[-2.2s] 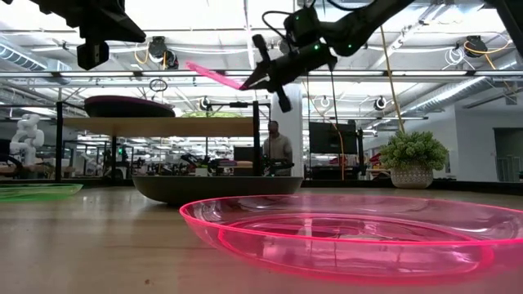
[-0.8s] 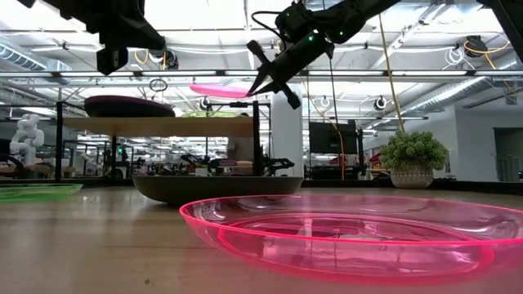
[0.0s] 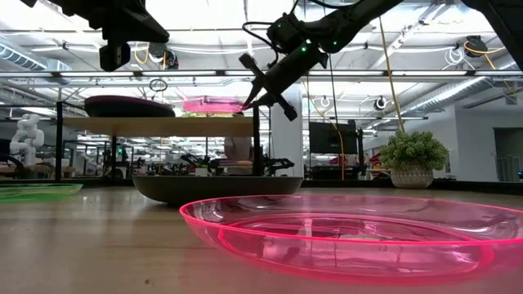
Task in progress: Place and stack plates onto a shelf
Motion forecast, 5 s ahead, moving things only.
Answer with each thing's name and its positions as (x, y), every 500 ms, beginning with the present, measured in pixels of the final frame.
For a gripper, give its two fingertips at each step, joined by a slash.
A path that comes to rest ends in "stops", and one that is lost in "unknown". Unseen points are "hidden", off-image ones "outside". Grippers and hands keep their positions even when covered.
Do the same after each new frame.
translucent pink plate: (213, 105) (213, 112) (210, 115) stops
robot's left gripper: (168, 40)/(168, 37) (168, 40)/(168, 37) (168, 42)/(169, 38) (165, 60)/(165, 58) (178, 90)/(179, 89) (202, 93)/(202, 93) (197, 101)/(197, 101) (191, 109)/(191, 109) (193, 112)/(194, 112) (198, 99)/(198, 99) (163, 108)/(163, 107)
robot's right gripper: (244, 109)/(244, 109) (246, 112)/(247, 113) (245, 111)/(248, 114) (249, 79)/(252, 83) (241, 36)/(243, 41) (259, 31)/(259, 31) (263, 33)/(263, 33) (265, 35)/(265, 35) (266, 37)/(266, 37) (265, 36)/(265, 36) (272, 34)/(272, 34)

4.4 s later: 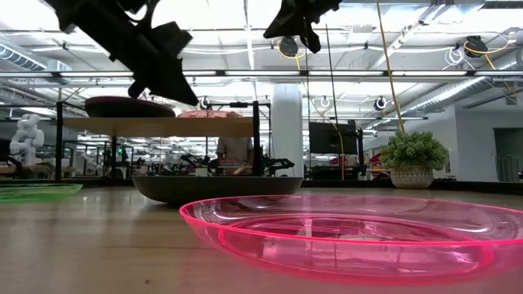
dark grey plate: (217, 189) (217, 189) (217, 189) (217, 189) (217, 189) (217, 189) (221, 189) (234, 167) (246, 103) (239, 34) (218, 2)
robot's left gripper: (198, 102)/(198, 102) (171, 105)/(171, 105) (135, 124)/(137, 121) (122, 130)/(137, 117) (117, 152)/(145, 134) (128, 178)/(157, 160) (144, 190)/(161, 180) (163, 179)/(165, 178) (177, 157)/(178, 156) (187, 86)/(188, 85) (183, 45)/(183, 44)
robot's right gripper: (266, 37)/(266, 37) (269, 33)/(269, 33) (302, 45)/(302, 45) (369, 48)/(369, 48) (378, 31)/(378, 31) (377, 4)/(377, 4) (370, 1)/(370, 1) (372, 0)/(372, 0) outside outside outside

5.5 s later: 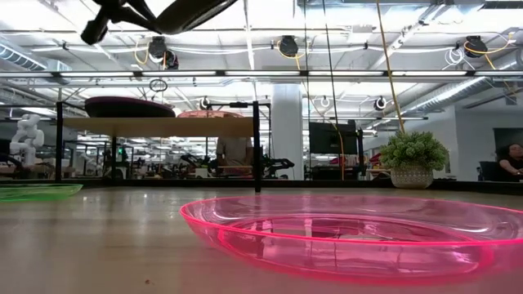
dark grey plate: (200, 7) (188, 29) (176, 52) (163, 71) (151, 78) (138, 83) (129, 88) (128, 92) (129, 100) stops
robot's left gripper: (165, 32)/(166, 31) (144, 52)/(145, 52) (138, 60)/(138, 60) (123, 68)/(124, 68) (111, 73)/(112, 73) (92, 74)/(92, 74) (90, 76)/(91, 76) (88, 79)/(91, 78) (89, 77)/(95, 77) (88, 78)/(99, 77) (111, 73)/(120, 68)
robot's right gripper: outside (363, 0)/(363, 0) (355, 3)/(355, 3) (351, 7)/(351, 7) (348, 10)/(348, 10) (348, 10)/(348, 10) (345, 16)/(345, 16) stops

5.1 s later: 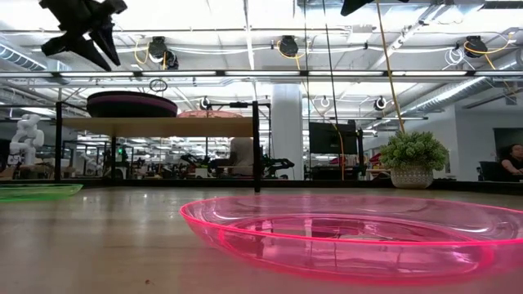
translucent green plate: (29, 192) (29, 192) (29, 192) (29, 192) (29, 192) (29, 192) (29, 192) (30, 192) (33, 191) (49, 178) (85, 132)
robot's left gripper: (111, 71)/(119, 66) (102, 66)/(108, 59) (92, 80)/(92, 73) (52, 116)/(59, 117) (48, 153)/(59, 158) (30, 174)/(41, 180) (33, 177)/(40, 182) (27, 196)/(31, 205) (35, 193)/(37, 196) (46, 180)/(46, 181) (71, 131)/(71, 131)
robot's right gripper: (344, 17)/(344, 17) (344, 18)/(344, 18) (342, 24)/(342, 24) (342, 23)/(342, 23) (342, 20)/(342, 20) (336, 16)/(336, 16) (335, 12)/(335, 12) stops

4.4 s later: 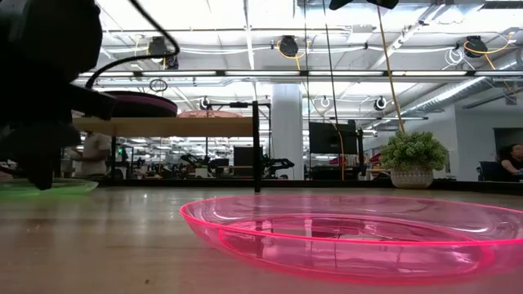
translucent green plate: (42, 187) (78, 141) (114, 96) hidden hidden hidden hidden hidden hidden hidden hidden
robot's left gripper: (43, 188)/(43, 188) (64, 143)/(65, 143) (106, 75)/(106, 75) outside outside outside outside outside outside outside outside
robot's right gripper: (334, 10)/(334, 10) (333, 10)/(333, 10) (333, 10)/(333, 10) (334, 5)/(334, 5) outside outside outside outside outside outside outside

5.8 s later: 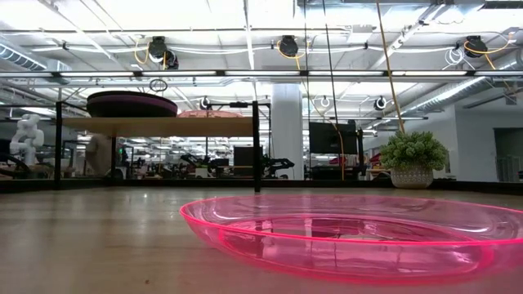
translucent green plate: hidden hidden hidden hidden (243, 26) (235, 36) (222, 52) (226, 48) (225, 51) (216, 62) (208, 74)
robot's left gripper: outside outside outside outside outside outside outside outside (156, 0)/outside (156, 2)/outside (161, 10)/outside
robot's right gripper: outside outside outside outside outside (250, 17)/(250, 17) (225, 31)/(225, 31) (229, 8)/(229, 8) (218, 28)/(218, 28) (223, 60)/(223, 60) (221, 74)/(221, 74)

